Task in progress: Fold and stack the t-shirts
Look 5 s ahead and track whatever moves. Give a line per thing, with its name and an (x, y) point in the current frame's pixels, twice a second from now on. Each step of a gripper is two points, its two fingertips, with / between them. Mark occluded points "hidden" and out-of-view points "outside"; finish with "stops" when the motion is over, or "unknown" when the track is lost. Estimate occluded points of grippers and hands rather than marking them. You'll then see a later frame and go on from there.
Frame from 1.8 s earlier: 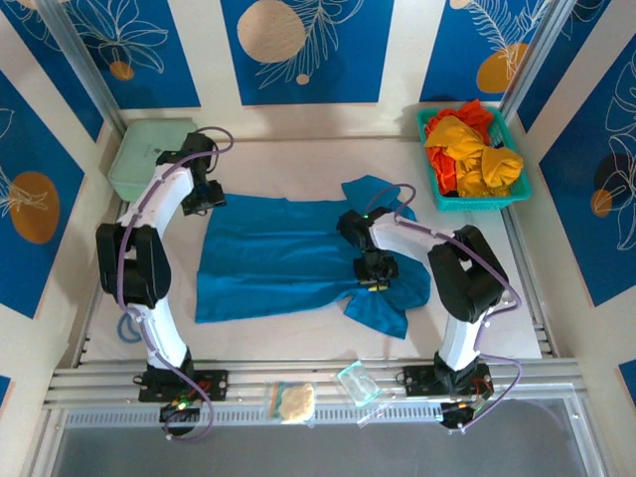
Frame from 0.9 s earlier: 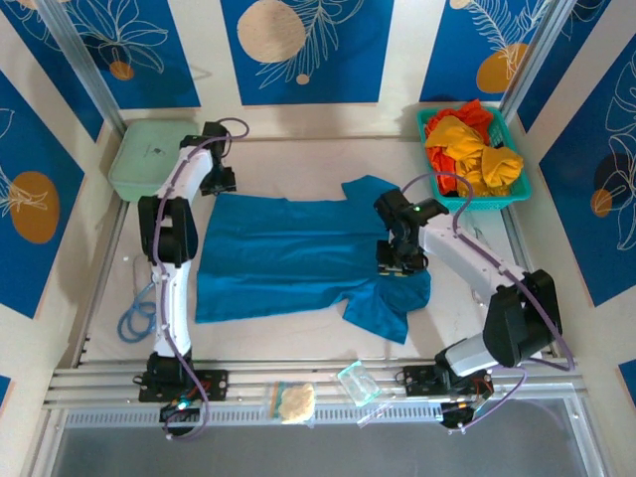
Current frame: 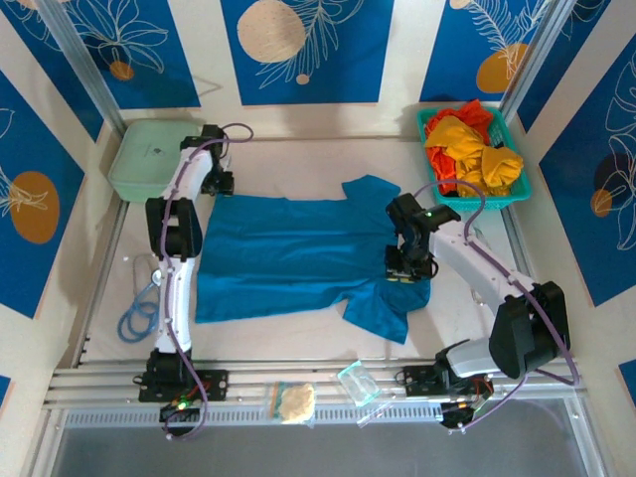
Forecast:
robot's left gripper: (214, 195)/(226, 196) (221, 198)/(222, 198) (222, 190)/(223, 190) (223, 201)/(223, 201) (221, 195)/(222, 195) (222, 201)/(223, 201) stops
robot's right gripper: (395, 278)/(404, 279) (397, 243)/(406, 245) (386, 193)/(399, 194) (391, 195)/(400, 195) (388, 203)/(388, 203) (350, 227)/(361, 226) (369, 192)/(385, 193) (364, 204)/(376, 206) (368, 196)/(376, 196) (368, 209)/(375, 210) (380, 204)/(380, 204)

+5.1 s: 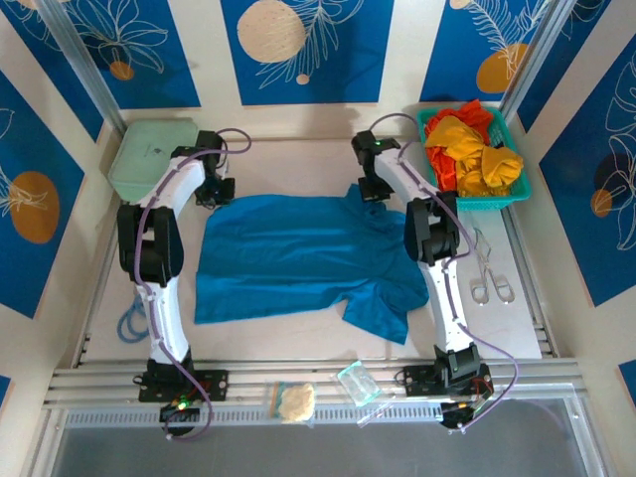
blue t-shirt: (313, 256) (313, 255) (313, 254) (313, 254) (313, 254) (313, 254) (313, 254) (313, 254) (313, 254) (313, 254) (325, 230)
robot's right gripper: (383, 199)/(383, 199) (394, 177)/(394, 177) (370, 197)/(381, 193) (366, 197)/(378, 198) (380, 180)/(399, 185) (378, 182)/(390, 188) (379, 177)/(379, 177) (357, 206)/(357, 206) (356, 197)/(365, 199) (356, 200)/(362, 201) (368, 181)/(368, 181)

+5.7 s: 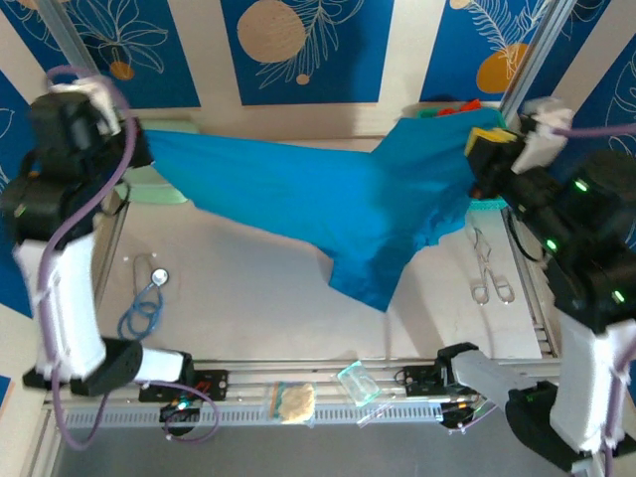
blue t-shirt: (343, 197) (323, 262) (274, 280) (311, 258) (314, 212) (314, 217) (314, 227) stops
robot's left gripper: (130, 128)/(131, 128) outside (17, 172)/(19, 172) (183, 165)/(184, 165) (216, 149)/(217, 149) (206, 160)/(207, 160) (205, 170)/(206, 170) (197, 187)/(217, 186) (177, 164)/(213, 161) (168, 176)/(206, 172) (173, 188)/(211, 184)
robot's right gripper: (477, 130)/(477, 130) (607, 189)/(608, 188) (509, 125)/(510, 124) (400, 126)/(401, 126) (385, 117)/(386, 117) (390, 140)/(390, 140) (395, 176)/(395, 176) (381, 204)/(395, 207) (385, 195)/(401, 197) (365, 175)/(378, 174) (359, 178)/(371, 176)

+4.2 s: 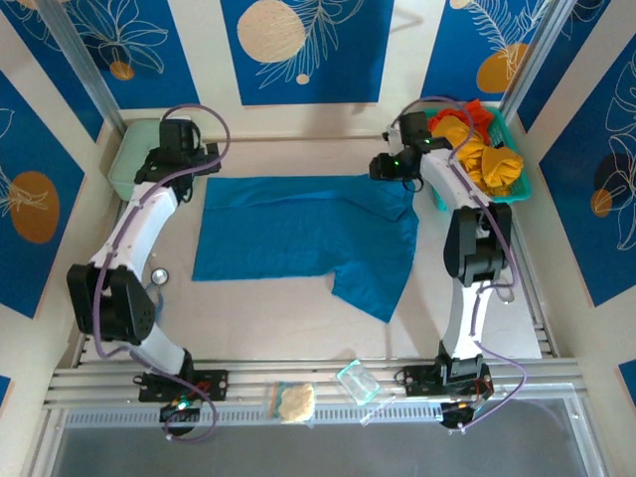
robot's left gripper: (168, 159)/(206, 154) (171, 187)/(209, 182) (173, 188)/(211, 184) (173, 189)/(211, 184) (174, 189)/(212, 185) (175, 192)/(212, 187) (176, 192)/(213, 187) (180, 196)/(216, 192) (181, 198)/(218, 194) (186, 205)/(221, 200) (187, 203)/(222, 198)
robot's right gripper: (376, 175)/(391, 175) (362, 174)/(374, 173) (359, 178)/(369, 177) (359, 183)/(368, 182) (360, 185)/(361, 185) (347, 191)/(348, 191) (349, 208)/(349, 208) (347, 219)/(348, 220) (352, 193)/(366, 197) (367, 191)/(379, 195) (367, 202)/(367, 202)

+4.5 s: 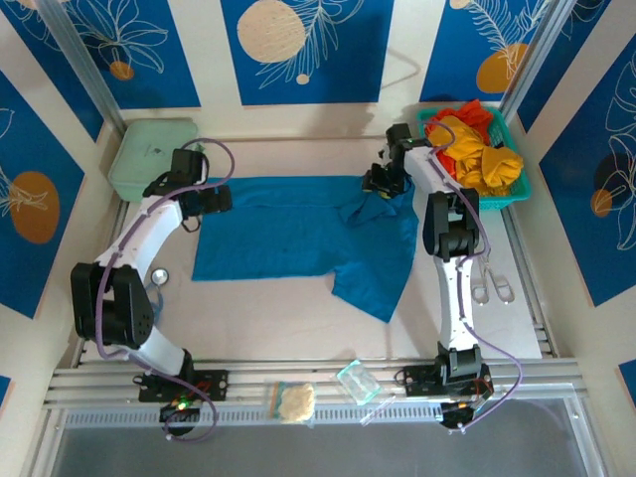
robot's left gripper: (186, 205)/(221, 200) (187, 203)/(222, 198) (186, 205)/(222, 200) (174, 226)/(205, 218) (188, 282)/(204, 273) (189, 285)/(201, 276) (194, 280)/(197, 277) (195, 278)/(196, 278) (203, 259)/(203, 258) (200, 252)/(201, 251) (201, 252)/(202, 251)
robot's right gripper: (366, 191)/(379, 195) (367, 203)/(367, 203) (367, 215)/(370, 217) (375, 221)/(383, 224) (385, 208)/(394, 210) (383, 219)/(391, 221) (379, 211)/(386, 210) (374, 270)/(385, 242) (405, 350)/(394, 326) (391, 335)/(383, 316) (383, 322)/(382, 317)

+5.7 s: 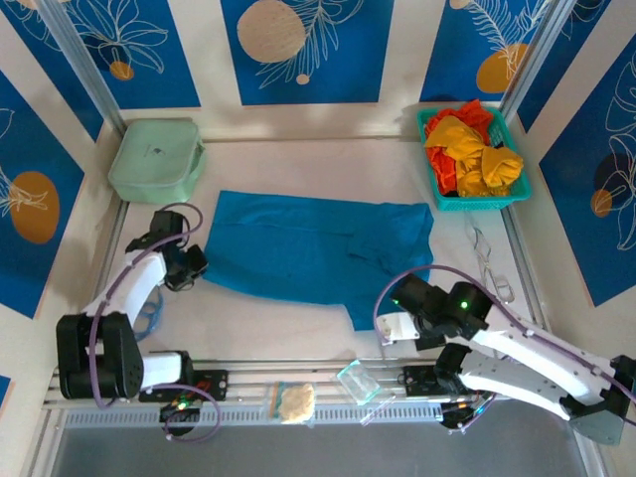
blue t-shirt: (325, 253) (322, 252) (320, 238) (320, 237) (320, 236) (320, 236) (320, 236) (313, 232) (306, 232) (312, 243) (313, 244)
robot's left gripper: (200, 273)/(200, 273) (194, 247)/(194, 247) (198, 229)/(199, 229) (207, 224)/(207, 223) (199, 227)/(215, 219) (187, 203)/(220, 191) (241, 195)/(244, 194) (230, 231)/(233, 231) (248, 284)/(252, 284) (272, 277)/(280, 276) (270, 293)/(274, 292)
robot's right gripper: (415, 326)/(415, 325) (403, 282)/(403, 282) (402, 236)/(402, 236) (400, 228)/(400, 228) (400, 222)/(408, 216) (395, 223)/(408, 223) (386, 261)/(392, 264) (382, 236)/(383, 237) (361, 184)/(362, 185) (367, 176)/(367, 177) (354, 215)/(354, 215)

